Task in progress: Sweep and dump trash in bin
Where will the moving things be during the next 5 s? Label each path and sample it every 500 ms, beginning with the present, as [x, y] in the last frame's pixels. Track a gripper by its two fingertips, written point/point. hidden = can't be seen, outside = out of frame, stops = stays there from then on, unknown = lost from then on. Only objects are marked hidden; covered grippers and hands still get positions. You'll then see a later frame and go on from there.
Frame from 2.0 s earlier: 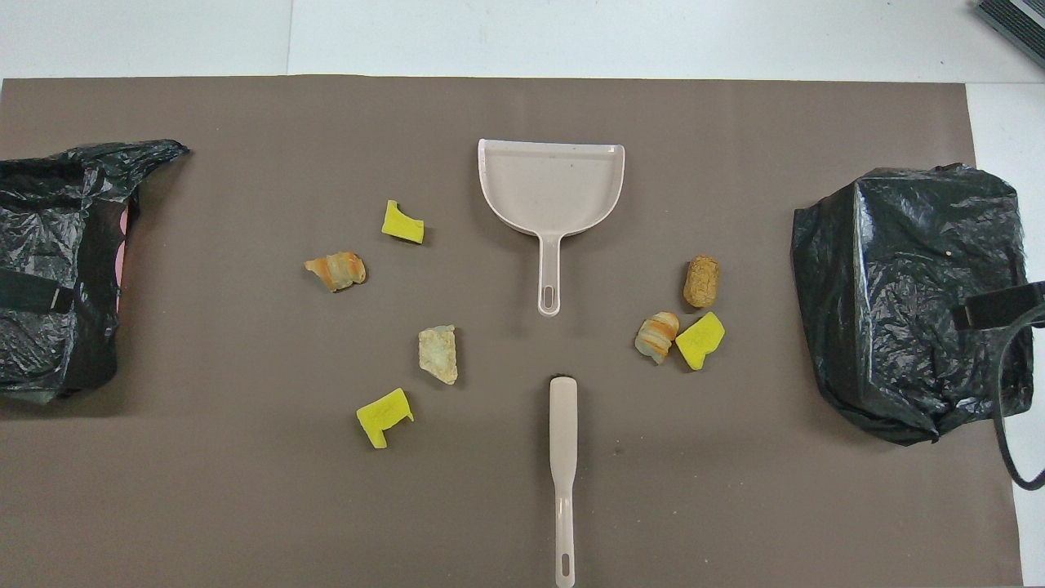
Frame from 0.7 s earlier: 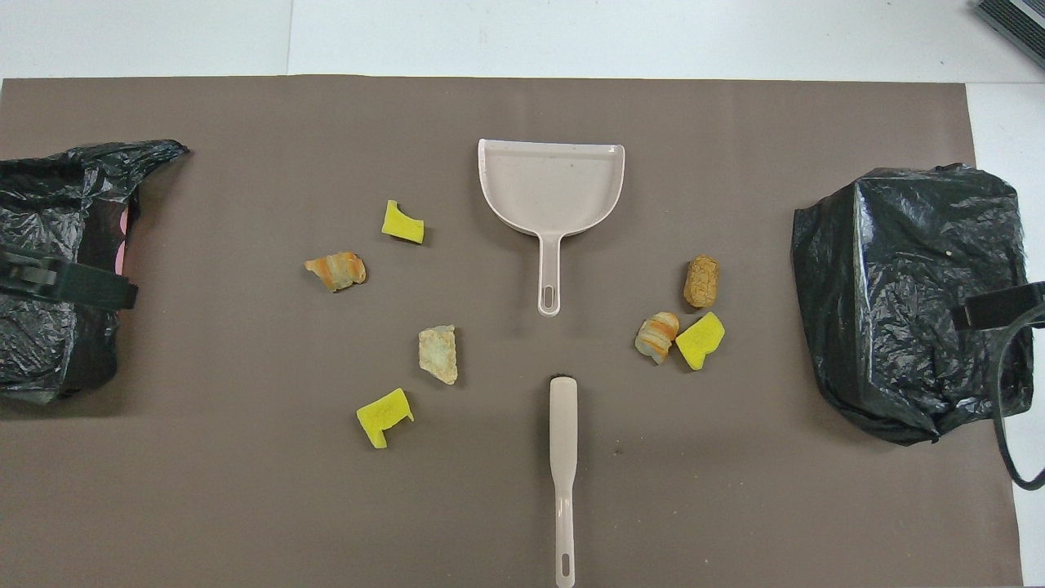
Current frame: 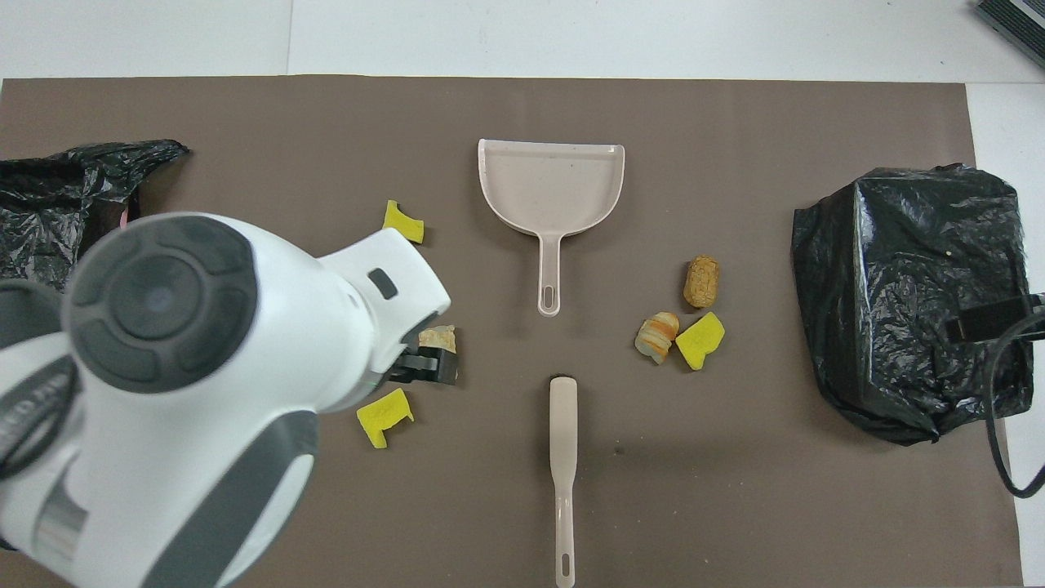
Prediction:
beige hand brush: [563, 477] [563, 477] [563, 477] [563, 477] [563, 477] [546, 473] [478, 430] [360, 318] [285, 258] [301, 288] [317, 318]
orange-striped bread piece: hidden [336, 269] [336, 269] [336, 269] [336, 269] [336, 269] [336, 269] [336, 269] [342, 273] [361, 284] [381, 295]
robot's left gripper: [431, 367]/[344, 355] [545, 443]/[467, 434] [585, 509]/[518, 500] [588, 521]/[525, 512] [581, 518]/[533, 512] [558, 517]/[541, 515] [488, 463]/[469, 464] [360, 341]/[342, 342] [257, 271]/[239, 267] [257, 298]/[242, 291] [306, 365]/[292, 355]
robot's right gripper: outside/[957, 330] [972, 287]/[890, 298] [949, 289]/[868, 298] [912, 293]/[833, 295] [894, 294]/[815, 296] [894, 294]/[815, 296] [874, 290]/[796, 293] [752, 269]/[683, 263] [647, 260]/[584, 248] [580, 270]/[522, 266] [560, 273]/[535, 271]

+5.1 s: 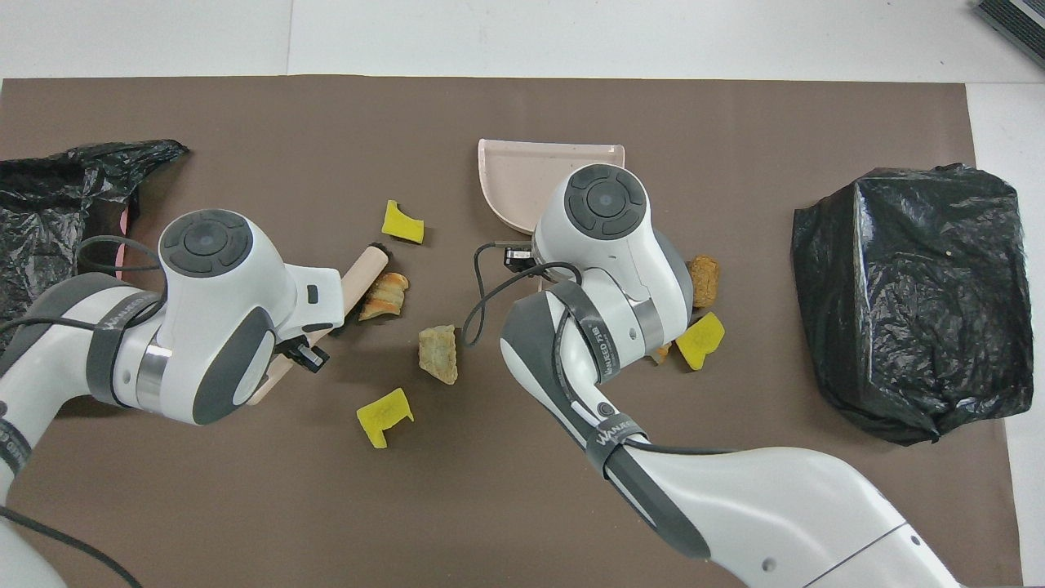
beige dustpan: [550, 199] [544, 188] [551, 223] [565, 281] [552, 314] [537, 351] [535, 367] stops
beige hand brush: [320, 323] [297, 294] [296, 239] [314, 213] [331, 251] [336, 311] [319, 326] [344, 349] [387, 364] [448, 414] [369, 488]
small yellow sponge piece: [402, 224] [402, 224] [402, 224] [402, 224] [414, 248] [437, 294] [434, 294] [440, 292] [458, 286] [482, 297] [487, 322]
orange-striped bread piece: [384, 297] [395, 319] [395, 319] [395, 319] [395, 319] [395, 319] [395, 319] [405, 320] [435, 325] [503, 365] [511, 377]
pale bread piece: [438, 353] [438, 353] [438, 353] [438, 353] [438, 353] [438, 353] [438, 353] [442, 355] [457, 361] [493, 416] [490, 413]
robot's left gripper: [305, 372]/[292, 361] [281, 337]/[267, 327] [273, 249]/[260, 239] [291, 241]/[281, 228] [312, 299]/[305, 285] [307, 351]/[294, 339] [313, 362]/[296, 358] [383, 395]/[367, 391] [455, 454]/[439, 447] [442, 486]/[423, 484] [379, 510]/[359, 516]
robot's right gripper: [558, 273]/[538, 271] [562, 267]/[542, 269] [633, 279]/[616, 291] [652, 322]/[642, 340] [642, 355]/[635, 375] [631, 373]/[624, 393] [630, 381]/[625, 402] stops

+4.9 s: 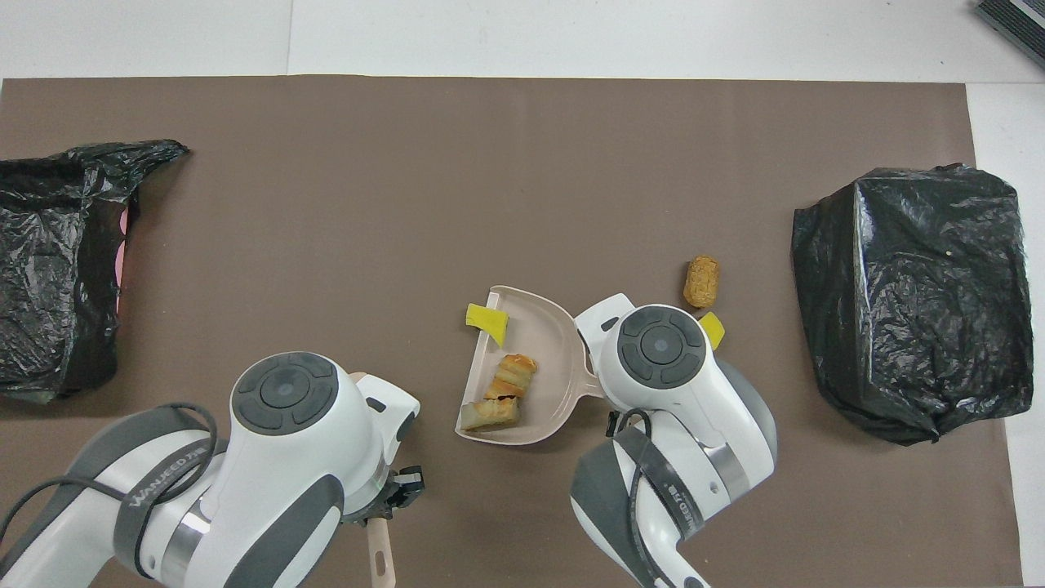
beige dustpan: [531, 367] [531, 367] [531, 367] [531, 367] [531, 367] [573, 338] [660, 288] [725, 259] [862, 270] [950, 281] [1039, 277]
beige hand brush: [372, 487] [363, 481] [409, 440] [496, 433] [474, 426] [466, 450] [495, 505] [508, 539] [511, 551] stops
small yellow sponge piece: [487, 322] [487, 322] [492, 322] [519, 320] [523, 320] [562, 291] [651, 239] [719, 210] [851, 221] [936, 230] [1000, 227]
L-shaped yellow sponge piece: hidden [391, 411] [430, 389] [515, 363] [518, 356] [549, 331] [633, 281] [699, 254] [834, 267] [923, 277] [995, 272]
orange-striped bread piece: [511, 377] [511, 377] [516, 378] [542, 379] [543, 383] [578, 359] [663, 314] [727, 289] [863, 300] [956, 308] [1031, 293]
pale bread piece: [490, 413] [490, 413] [490, 413] hidden [519, 420] [554, 394] [635, 349] [698, 323] [834, 335] [928, 346] [1008, 336]
robot's left gripper: [393, 509]/[373, 514] [362, 503]/[345, 513] [462, 433]/[448, 443] [533, 463]/[516, 467] [482, 452]/[463, 454] [450, 477]/[430, 479] [494, 543]/[475, 546] outside outside [529, 580]/[512, 581] outside
robot's right gripper: [626, 383]/[621, 403] [624, 382]/[619, 402] [624, 382]/[619, 402] [624, 382]/[619, 402] [624, 382]/[619, 402] [634, 365]/[628, 385] [740, 324]/[733, 345] [909, 292]/[901, 315] outside outside outside

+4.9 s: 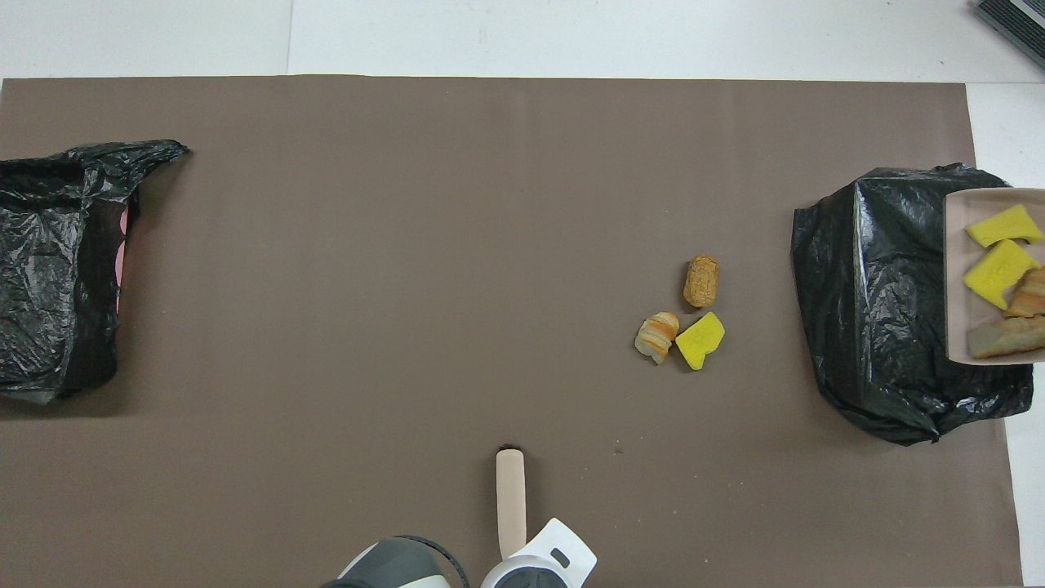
beige dustpan: [1039, 278] [1038, 275] [1028, 277] [1025, 280] [975, 292] [868, 268] [726, 257] [595, 263] [545, 240] [520, 233] [505, 234]
small yellow sponge piece: [1004, 225] [970, 234] [912, 235] [898, 234] hidden hidden [898, 234] stops
L-shaped yellow sponge piece: [998, 271] [976, 277] [933, 272] [918, 272] hidden hidden [923, 271] stops
orange-striped bread piece: [1032, 294] [1022, 289] [953, 302] [938, 298] hidden hidden [936, 296] stops
pale bread piece: [1007, 336] [1005, 337] [924, 338] [901, 338] hidden hidden [901, 338] stops
robot's left gripper: outside [543, 585]/outside [510, 460]/[443, 455] [369, 300]/[286, 287] [145, 281]/[43, 264] [93, 267]/outside [71, 294]/outside [79, 315]/outside [78, 315]/outside stops
robot's right gripper: outside outside outside outside outside outside/[1034, 304] [808, 339]/[785, 354] [592, 354]/[569, 355] [540, 306]/[519, 305] [517, 306]/[496, 304] [511, 314]/[491, 312]

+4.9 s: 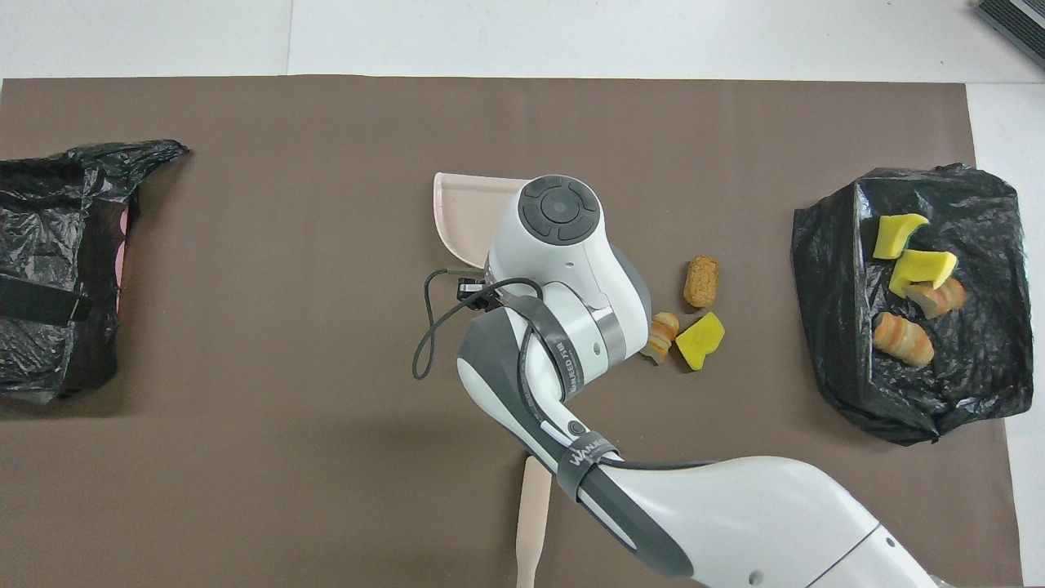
beige hand brush: [529, 546] [529, 546] [529, 546] [529, 546] [529, 546] [529, 546] [529, 546] [529, 546] [532, 543] [564, 525] [621, 488]
robot's left gripper: [78, 308]/outside [77, 307]/outside [95, 292]/[1, 268] [278, 256]/[194, 235] [431, 260]/[357, 248] [509, 282]/[444, 274] [520, 293]/[458, 286] [527, 302]/[473, 295] [511, 305]/[491, 302] [486, 301]/[466, 294] [447, 295]/[432, 280]
robot's right gripper: [511, 313]/[491, 311] [533, 315]/[481, 313] [591, 312]/[527, 309] [623, 419]/[549, 412] [580, 550]/[511, 534] outside/[507, 583] outside outside outside outside [620, 558]/[600, 554]

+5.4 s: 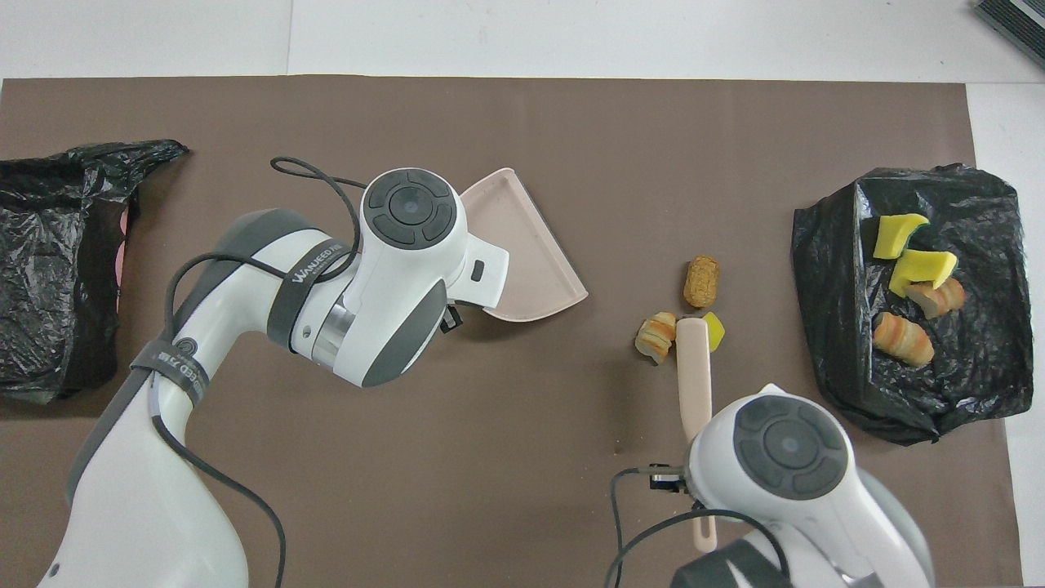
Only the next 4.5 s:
beige dustpan: [506, 255] [520, 283] [533, 311] [534, 325] [526, 327] [517, 330] stops
beige hand brush: [699, 431] [731, 403] [763, 375] [741, 368] [677, 378] [614, 387] [691, 328] [735, 302] [682, 330] [570, 367]
small striped bread piece: [656, 336] [656, 336] [656, 336] [635, 334] [598, 329] [561, 324] [549, 320] [548, 320] [536, 323] [501, 331]
yellow sponge wedge: [700, 340] [700, 340] [700, 340] [670, 346] [618, 356] [565, 366] [552, 364] [551, 364] [546, 366] [534, 373]
brown oval nugget: [700, 281] [700, 281] [700, 281] [696, 281] [688, 281] [680, 281] [679, 281] [674, 282] [631, 288] [515, 304]
robot's left gripper: [434, 303]/[424, 284] [458, 331]/[451, 311] [468, 356]/[462, 336] [463, 364]/[457, 344] [456, 368]/[450, 348] [452, 367]/[446, 348] [445, 365]/[439, 345] [444, 365]/[438, 345] stops
robot's right gripper: [717, 480]/[696, 479] [776, 414]/[756, 417] [796, 403]/[776, 405] [732, 434]/[713, 435] [628, 459]/[610, 458] [596, 452]/[578, 449] [716, 376]/[697, 379] [770, 331]/[752, 336] [705, 362]/[688, 366] [591, 413]/[574, 415]

